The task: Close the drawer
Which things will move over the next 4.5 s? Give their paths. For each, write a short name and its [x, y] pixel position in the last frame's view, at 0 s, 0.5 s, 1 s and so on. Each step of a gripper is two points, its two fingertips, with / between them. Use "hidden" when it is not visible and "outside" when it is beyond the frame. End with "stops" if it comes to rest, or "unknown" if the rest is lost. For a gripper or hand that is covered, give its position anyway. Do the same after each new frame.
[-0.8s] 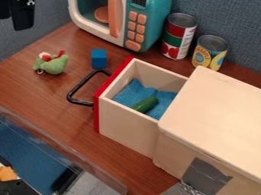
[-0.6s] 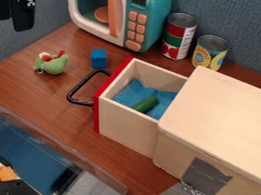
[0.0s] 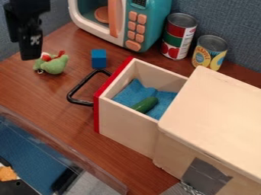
wooden drawer with red front: [145, 106] [145, 106] [145, 106] [145, 106] [145, 106] [150, 108] [165, 114] [186, 121] [196, 124] [207, 129]
black robot gripper: [31, 58]/[15, 41] [23, 63]/[28, 44] [23, 72]/[40, 52] [36, 87]/[54, 67] [54, 91]/[71, 72] [68, 97]/[85, 78] [80, 105]/[96, 86] [100, 112]/[114, 92] [110, 116]/[123, 97] [120, 122]/[132, 103]

